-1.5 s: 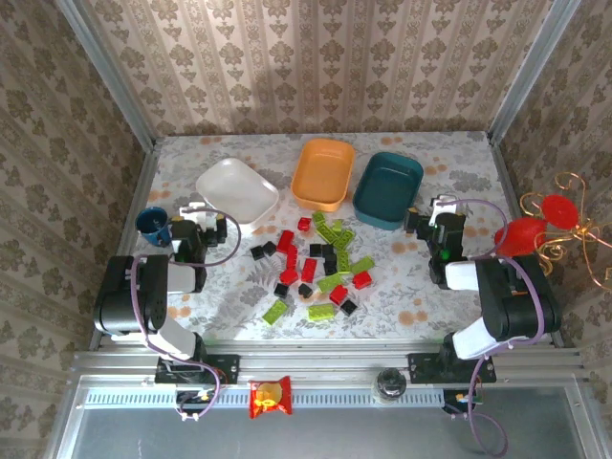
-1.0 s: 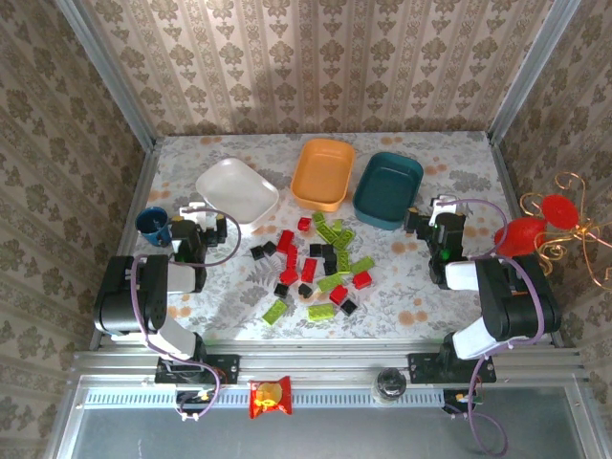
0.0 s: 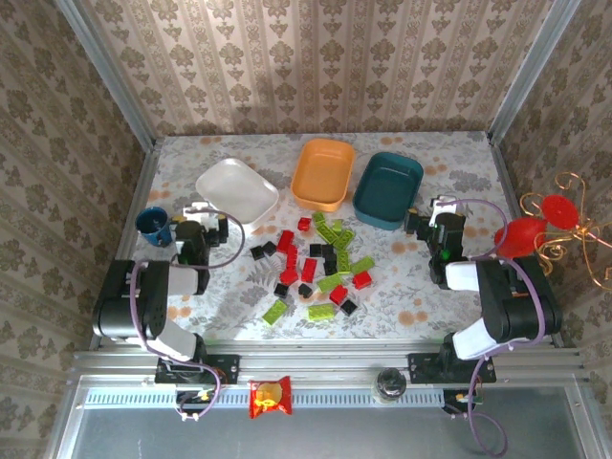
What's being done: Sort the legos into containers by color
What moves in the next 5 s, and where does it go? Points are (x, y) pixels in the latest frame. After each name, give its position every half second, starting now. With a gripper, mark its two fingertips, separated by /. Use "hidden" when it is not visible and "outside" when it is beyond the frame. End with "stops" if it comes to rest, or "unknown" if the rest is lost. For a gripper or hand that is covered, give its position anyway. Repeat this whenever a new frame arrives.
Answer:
robot's left gripper: (184, 216)/(218, 216) (159, 208)/(196, 194) (153, 220)/(170, 196) (177, 208)/(196, 187) (234, 209)/(263, 204) (259, 253)/(289, 257) (257, 256)/(286, 260) (257, 256)/(286, 260) (250, 254)/(281, 257) (241, 259)/(273, 261) (238, 261)/(270, 262)
robot's right gripper: (415, 211)/(448, 214) (439, 189)/(472, 205) (419, 213)/(450, 231) (395, 206)/(428, 215) (339, 214)/(373, 208) (343, 276)/(370, 269) (353, 286)/(376, 281) (357, 283)/(372, 280) (360, 230)/(374, 230) (374, 195)/(387, 198) (377, 192)/(398, 198)

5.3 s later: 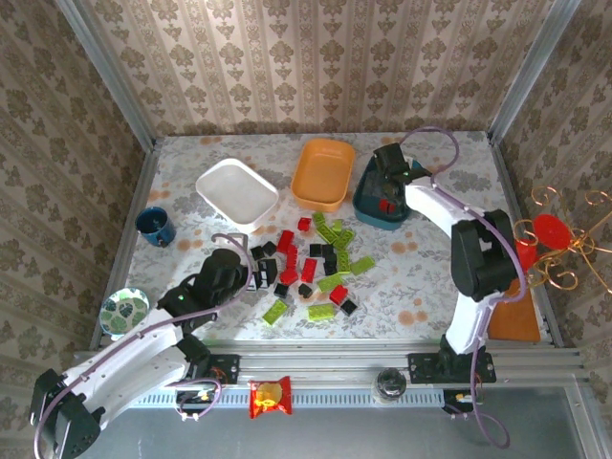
small black lego brick: (257, 252) (257, 252) hidden hidden hidden hidden hidden hidden hidden (274, 207) (274, 207)
robot's left gripper: (238, 259)/(270, 261) (236, 258)/(268, 259) (245, 275)/(274, 278) (243, 259)/(269, 257) (247, 255)/(267, 254) (250, 250)/(260, 249) (250, 227)/(260, 226) (233, 202)/(242, 199) (262, 201)/(270, 199) (249, 188)/(273, 183) (254, 223)/(285, 224)
robot's right gripper: (374, 187)/(403, 195) (358, 204)/(389, 208) (356, 241)/(387, 241) (357, 239)/(388, 240) (358, 236)/(389, 237) (359, 235)/(390, 236) (359, 234)/(390, 236) (360, 239)/(391, 241) (362, 240)/(393, 242) (362, 242)/(393, 244) (352, 261)/(377, 261)

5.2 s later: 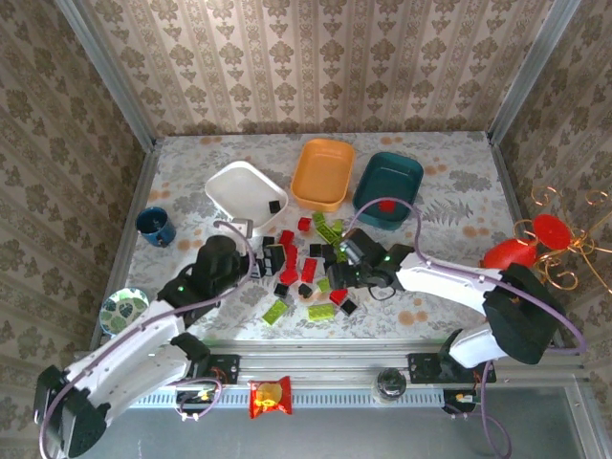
small red lego brick: (338, 295) hidden hidden hidden hidden hidden hidden hidden hidden (386, 195) (386, 195)
robot's left gripper: (248, 243)/(279, 247) (240, 251)/(272, 254) (240, 252)/(272, 254) (239, 253)/(271, 254) (235, 255)/(267, 255) (248, 276)/(277, 280) (256, 308)/(280, 317) (266, 309)/(278, 315) (272, 273)/(281, 276) (313, 173)/(321, 174) (320, 179)/(337, 180)
robot's right gripper: (335, 278)/(359, 273) (329, 294)/(351, 285) (333, 294)/(346, 288) (361, 225)/(375, 226) (382, 185)/(396, 190) (378, 186)/(403, 195) (379, 198)/(404, 208) (379, 193)/(405, 203) (381, 198)/(407, 208) (370, 220)/(396, 227) (360, 232)/(386, 237)

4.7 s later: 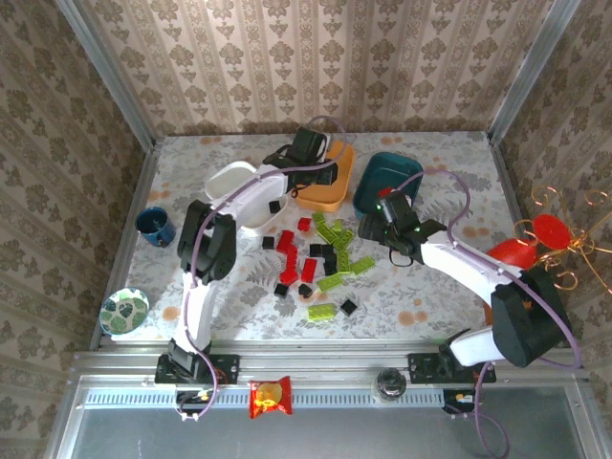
lime green lego brick: (320, 312) (320, 312) (320, 312) (320, 312) (318, 312) (316, 313) (317, 246) hidden (310, 191) stops
robot's left gripper: (325, 171)/(332, 172) (319, 173)/(341, 175) (301, 193)/(331, 200) (253, 242)/(285, 250) (220, 246)/(253, 247) (226, 248)/(259, 251) (233, 255)/(265, 256) (239, 259)/(270, 259) (244, 263)/(274, 263) (271, 257)/(297, 264) (280, 257)/(296, 263)
robot's right gripper: (366, 226)/(393, 233) (354, 237)/(381, 240) (332, 273)/(358, 267) (302, 315)/(323, 295) (316, 326)/(331, 307) (314, 319)/(320, 311) (314, 229)/(323, 226) (319, 186)/(328, 185) (315, 189)/(340, 187) (326, 222)/(353, 220) (343, 223)/(370, 223)

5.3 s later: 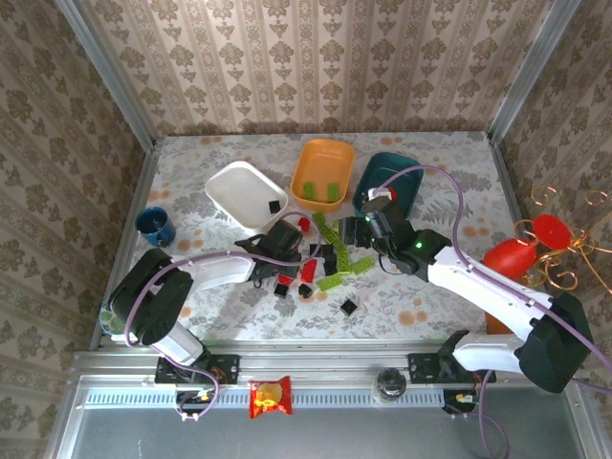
long red lego brick: hidden (293, 237) (360, 190) hidden (386, 187) stops
small black lego brick: (348, 307) (348, 307) (348, 307) (348, 307) (348, 307) hidden hidden hidden hidden (248, 213) (244, 213)
robot's left gripper: (284, 258)/(294, 261) (288, 241)/(295, 243) (353, 194)/(359, 196) (374, 190)/(387, 193) (348, 181)/(372, 187) (277, 227)/(307, 235) (233, 254)/(267, 256) (210, 257)/(246, 255) (187, 265)/(224, 257) (183, 265)/(220, 257) (199, 263)/(235, 257)
robot's right gripper: (346, 224)/(373, 223) (358, 229)/(385, 230) (395, 234)/(423, 242) (396, 236)/(424, 244) (378, 243)/(407, 248) (339, 295)/(366, 286) (340, 310)/(359, 300) (336, 302)/(345, 297) (275, 217)/(284, 213) (240, 196)/(249, 193) (242, 206)/(264, 199)

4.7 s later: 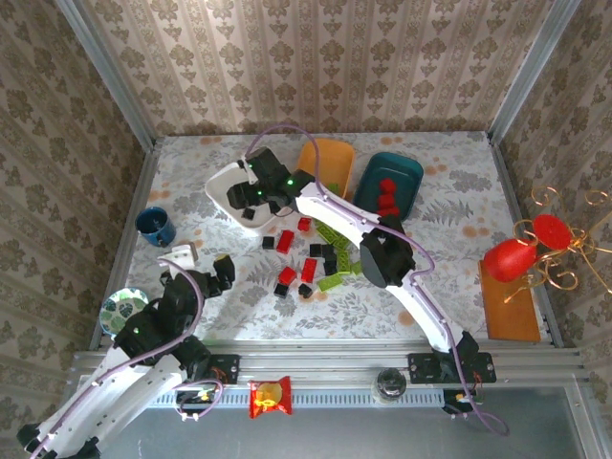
small black lego brick: (281, 290) hidden hidden hidden hidden hidden (259, 199) (261, 198) (263, 197) (263, 197) hidden
robot's left gripper: (186, 265)/(222, 257) (226, 263)/(259, 263) (268, 288)/(289, 294) (277, 288)/(290, 293) (277, 274)/(286, 277) (247, 196)/(256, 194) (244, 188)/(261, 185) (252, 180)/(282, 178) (227, 227)/(261, 226) (218, 243)/(252, 241) (216, 259)/(249, 255)
robot's right gripper: (233, 198)/(252, 192) (266, 212)/(289, 207) (321, 234)/(346, 231) (323, 227)/(348, 224) (325, 227)/(350, 225) (324, 232)/(349, 231) (308, 257)/(331, 251) (296, 291)/(316, 280) (298, 291)/(312, 283) (301, 291)/(307, 288) (264, 213)/(270, 211)

